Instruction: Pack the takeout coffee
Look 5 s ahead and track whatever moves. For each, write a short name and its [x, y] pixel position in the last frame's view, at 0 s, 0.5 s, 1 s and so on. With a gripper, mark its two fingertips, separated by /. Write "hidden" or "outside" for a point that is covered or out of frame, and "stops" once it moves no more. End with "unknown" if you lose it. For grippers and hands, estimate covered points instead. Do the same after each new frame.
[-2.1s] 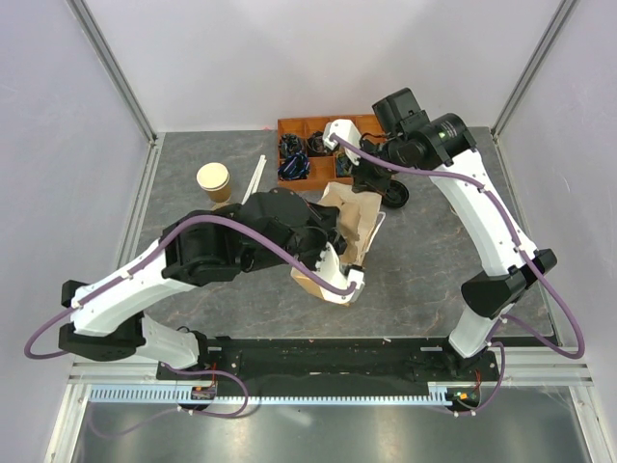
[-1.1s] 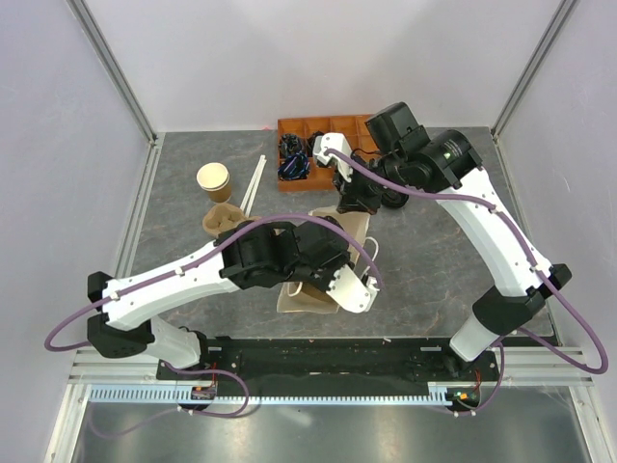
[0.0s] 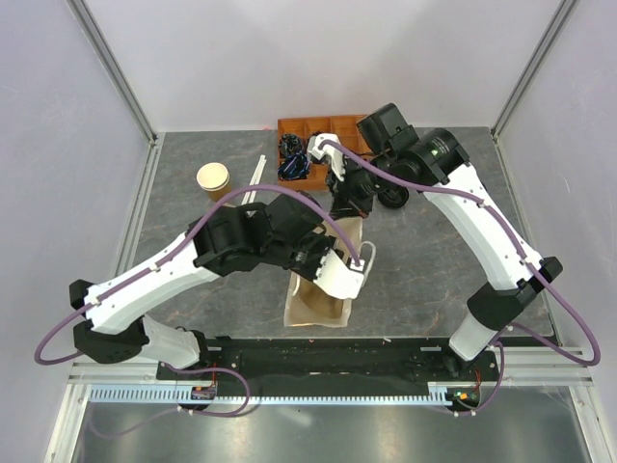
brown paper bag: [324, 272] [318, 274] [318, 274] [313, 279] [311, 282] [308, 285] [308, 285] [308, 287] [311, 287] [310, 287] [298, 283]
cardboard cup carrier: [323, 282] [319, 286] [318, 287] [315, 295] [312, 301] [308, 306] [308, 306] [307, 306] [306, 304] [305, 303] [299, 299]
robot's left gripper: [328, 255]/[328, 255] [323, 266]/[323, 266] [324, 265]/[324, 265] [321, 266]/[321, 266] [318, 271]/[318, 271] [318, 272]/[318, 272] [322, 264]/[318, 279] [317, 269]/[316, 270] [317, 269]/[316, 271] [315, 249]/[313, 270] [318, 233]/[319, 262]
robot's right gripper: [330, 217]/[330, 217] [331, 231]/[336, 213] [337, 220]/[337, 220] [334, 227]/[334, 227] [330, 231]/[330, 231] stops

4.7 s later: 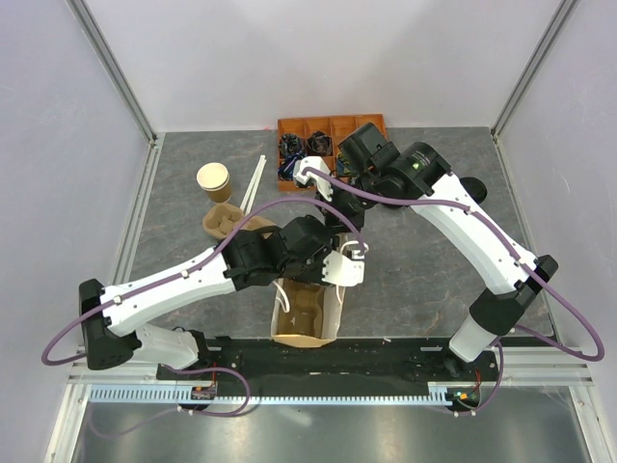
brown paper bag: [308, 287] [296, 282] [298, 282] [300, 286] [300, 287] [298, 286] [299, 286] [300, 287] [306, 280] [319, 262] [339, 239]
cardboard cup carrier: [305, 303] [298, 298] [299, 301] [301, 302] [302, 304] [302, 303] [302, 303] [304, 302] [310, 291] [322, 270] [341, 249]
robot's left gripper: [317, 244]/[316, 266] [318, 228]/[320, 259] [318, 222]/[321, 254] [317, 220]/[319, 251] [315, 211]/[319, 242] [310, 208]/[315, 239] [306, 203]/[310, 236] [299, 193]/[307, 228] [276, 158]/[298, 195] [253, 166]/[280, 191] [256, 178]/[282, 196]
robot's right gripper: [325, 234]/[325, 234] [326, 231]/[326, 231] [326, 232]/[326, 232] [326, 233]/[326, 233] [326, 235]/[326, 235] [327, 235]/[327, 235] [327, 235]/[327, 235] [328, 237]/[328, 237] [332, 231]/[332, 231] [341, 211]/[341, 211] [369, 189]/[369, 189]

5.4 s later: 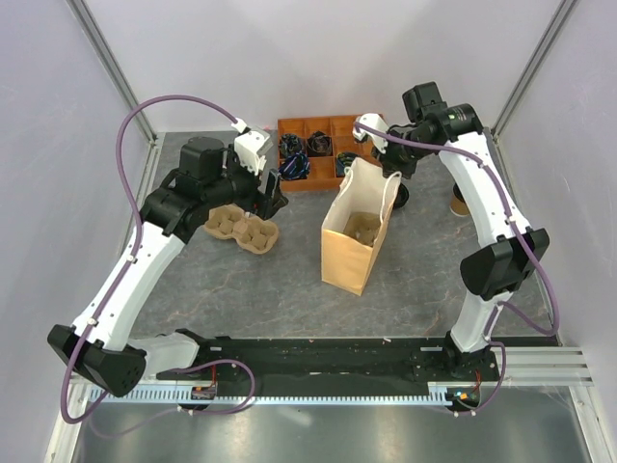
robot's right gripper: [384, 175]/[384, 175] [377, 167]/[378, 163] [377, 169]/[387, 139] [463, 137]/[492, 116] [476, 184]/[502, 171] [465, 190]/[489, 178] [459, 193]/[482, 182] [460, 193]/[480, 182] [462, 194]/[480, 184] [464, 196]/[483, 185] [467, 179]/[489, 164]

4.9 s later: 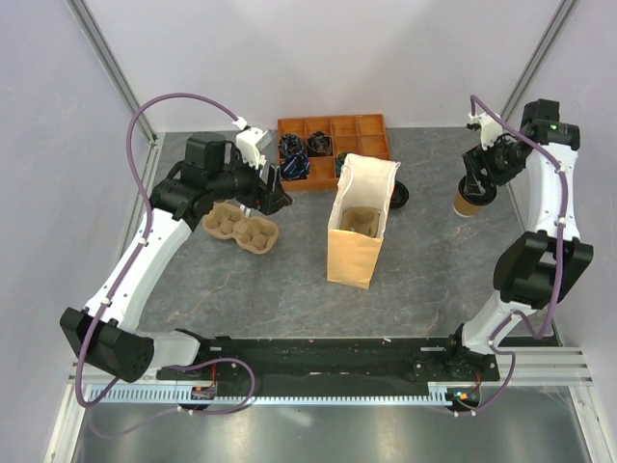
coffee cup with black lid: [474, 196] [419, 195] [364, 194] [308, 193] [287, 244] [272, 282] stops
robot's left gripper: [269, 187]/[291, 200] [264, 182]/[287, 193] [231, 178]/[257, 186] [190, 181]/[218, 180] [178, 178]/[206, 174] [181, 181]/[208, 177] [185, 183]/[211, 179] [187, 183]/[213, 180] [190, 183]/[215, 181] [193, 184]/[217, 184] [198, 185]/[222, 187]
robot's right gripper: [466, 191]/[486, 179] [456, 149]/[481, 127] [417, 159]/[438, 130] [328, 193]/[334, 159] [271, 274]/[268, 241] [268, 293]/[266, 265] [270, 293]/[268, 266] [269, 293]/[268, 260] [268, 224]/[276, 186] [358, 153]/[390, 126] [375, 157]/[405, 135]

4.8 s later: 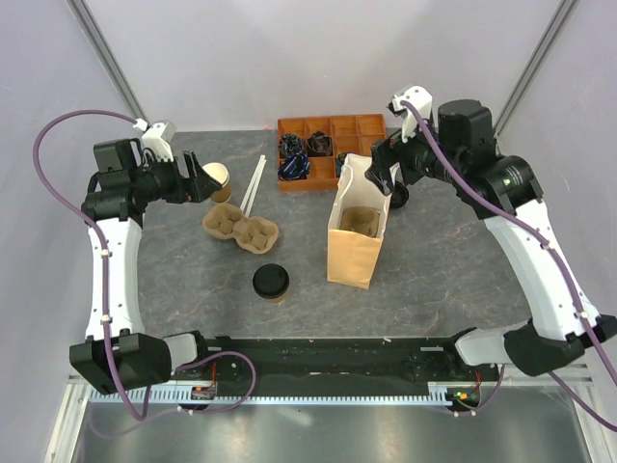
brown paper bag: [361, 221] [361, 221] [361, 221] [361, 221] [375, 229] [372, 235] [363, 239] [363, 239] [363, 239] [363, 239] [355, 233]
cardboard cup carrier: [358, 233] [358, 233] [358, 233] [358, 233] [369, 239] [368, 245] [360, 250] [360, 250] [360, 250] [359, 250] [349, 249]
robot's left gripper: [197, 184]/[220, 185] [205, 188]/[228, 191] [210, 189]/[232, 193] [212, 189]/[233, 192] [211, 187]/[233, 190] [214, 186]/[236, 190] [214, 186]/[236, 189] [221, 186]/[241, 190] [223, 187]/[243, 191] stops
robot's right gripper: [368, 172]/[399, 150] [386, 149]/[405, 124] [378, 162]/[388, 144] [378, 169]/[381, 162] [389, 184]/[389, 184] [400, 193]/[400, 193] [388, 200]/[417, 196] [381, 194]/[391, 162] [357, 207]/[353, 172] [353, 205]/[349, 187] [355, 192]/[355, 192]

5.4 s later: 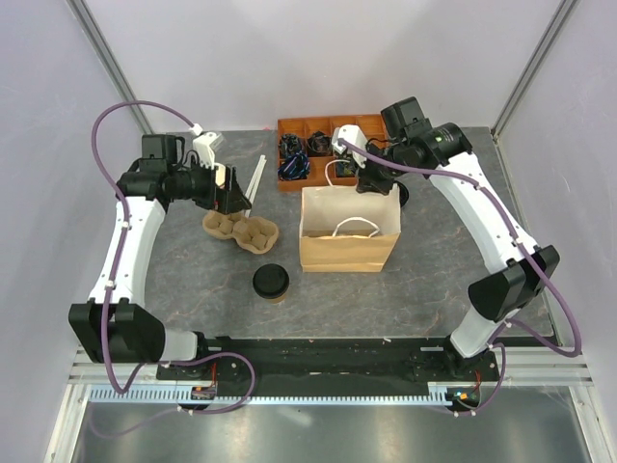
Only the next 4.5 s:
cardboard cup carrier: [342, 248] [346, 240] [348, 243] [351, 241] [354, 239] [355, 234] [355, 234] [356, 236] [355, 239] [353, 244]
robot's left gripper: [229, 197]/[251, 205] [238, 227]/[257, 247] [253, 259]/[265, 290] [262, 255]/[269, 288] [266, 261]/[271, 294] [269, 262]/[274, 294] [271, 263]/[275, 294] stops
robot's right gripper: [358, 189]/[358, 189] [368, 191]/[368, 191] [373, 200]/[373, 200] [380, 190]/[380, 190] [375, 200]/[375, 200] [374, 196]/[374, 196] [373, 198]/[373, 198] [374, 199]/[374, 199] [375, 198]/[375, 198] [371, 206]/[371, 206]

